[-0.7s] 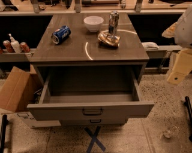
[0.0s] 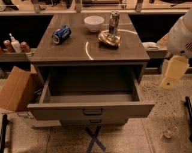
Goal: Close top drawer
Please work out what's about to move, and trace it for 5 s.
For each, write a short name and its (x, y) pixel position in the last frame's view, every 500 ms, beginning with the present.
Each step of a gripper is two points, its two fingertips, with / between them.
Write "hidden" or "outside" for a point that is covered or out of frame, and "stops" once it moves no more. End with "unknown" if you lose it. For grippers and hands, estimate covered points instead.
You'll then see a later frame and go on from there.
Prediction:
gray top drawer: (91, 94) (91, 94) (91, 94) (91, 94) (91, 94) (91, 94) (91, 94) (91, 93) (91, 89) (91, 85) (90, 84)
robot gripper: (164, 90)/(159, 85) (151, 104)/(147, 99) (139, 117)/(135, 112) (130, 127)/(127, 122) (129, 130)/(126, 125) (128, 133)/(124, 128) (126, 131)/(123, 126) (124, 126)/(121, 121) (124, 119)/(121, 115) (123, 110)/(120, 106) (121, 102)/(119, 98)

